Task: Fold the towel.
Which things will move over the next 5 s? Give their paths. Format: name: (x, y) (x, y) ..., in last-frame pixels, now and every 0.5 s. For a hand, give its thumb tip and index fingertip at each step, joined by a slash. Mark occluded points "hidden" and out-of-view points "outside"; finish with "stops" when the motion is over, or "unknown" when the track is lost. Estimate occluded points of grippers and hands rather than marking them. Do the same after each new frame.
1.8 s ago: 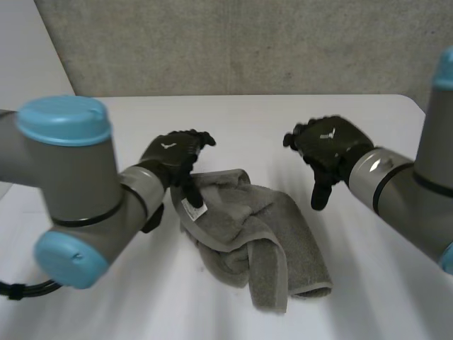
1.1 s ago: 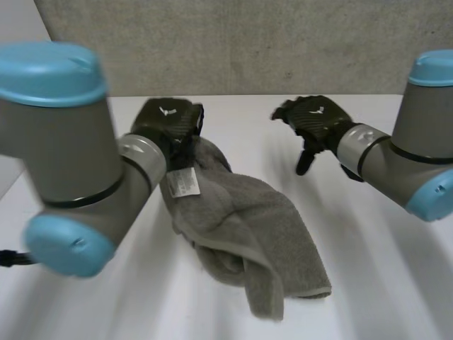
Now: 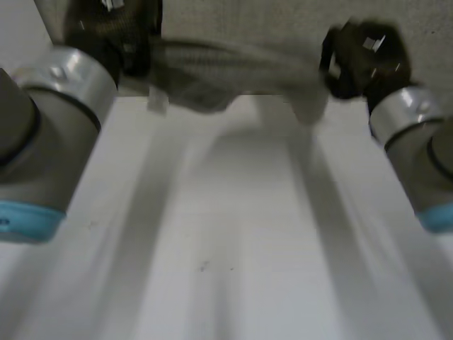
gray towel: (235, 76) (246, 116) (258, 155) (269, 195) (254, 210) (265, 25) (255, 131) (251, 173) (251, 174) (250, 174) (254, 175)
left robot hand: (145, 67)/(156, 50) (143, 100)/(156, 79) (142, 132)/(156, 109) (140, 164)/(156, 138) (143, 187)/(156, 163) outside (127, 181)/(136, 158) (117, 173)/(125, 149) (111, 172)/(120, 148) (113, 177)/(123, 153) (113, 181)/(122, 156)
right robot hand: (330, 85)/(323, 71) (319, 129)/(312, 113) (308, 172)/(300, 155) (297, 216)/(289, 197) (349, 203)/(326, 183) outside (334, 239)/(299, 196) (364, 227)/(338, 188) (374, 219)/(357, 190) (366, 213)/(353, 193) (382, 209)/(370, 193)

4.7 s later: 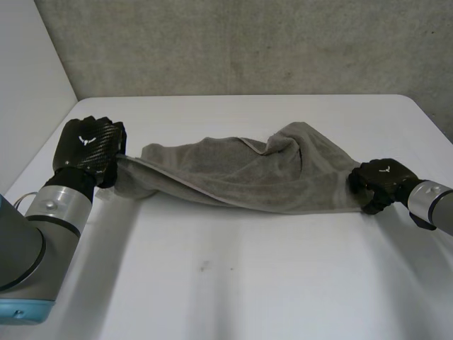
gray towel: (249, 174) (257, 176) (265, 178) (268, 201) (269, 213) (269, 211) (269, 208) (275, 208) (286, 211) (297, 214) (299, 215)
left robot hand: (114, 178)/(123, 154) (112, 183)/(121, 158) (110, 188)/(120, 163) (120, 185)/(131, 162) (127, 182)/(141, 155) (132, 180)/(148, 138) (136, 177)/(156, 122) (134, 181)/(154, 118) (127, 189)/(147, 123) (120, 197)/(140, 127) (122, 204)/(142, 134)
right robot hand: (365, 210)/(353, 191) (393, 208)/(381, 194) (421, 207)/(408, 196) (416, 215)/(404, 202) (412, 223)/(397, 203) (408, 231)/(389, 198) (404, 238)/(381, 193) (354, 245)/(330, 201) (273, 251)/(249, 219) (193, 257)/(168, 237) (290, 208)/(278, 176)

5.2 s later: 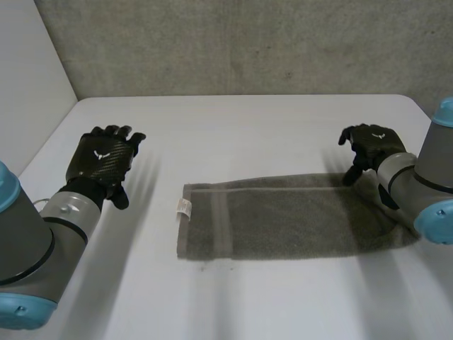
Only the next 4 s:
gray towel: (299, 215) (299, 215) (270, 216) (254, 219) (251, 222) (249, 221) (234, 222) (219, 229) (224, 232)
left robot hand: (123, 206)/(143, 137) (123, 210)/(144, 142) (118, 211)/(138, 140) (128, 208)/(149, 134) (162, 223)/(180, 151) (184, 240)/(199, 172) (161, 217)/(176, 143) (149, 213)/(160, 138) (188, 251)/(193, 181)
right robot hand: (347, 182)/(340, 143) (364, 193)/(361, 177) (265, 195)/(257, 175) (228, 219)/(211, 175) (266, 244)/(247, 195) (294, 230)/(282, 205) (242, 224)/(220, 184) (218, 262)/(182, 194) (251, 239)/(221, 181)

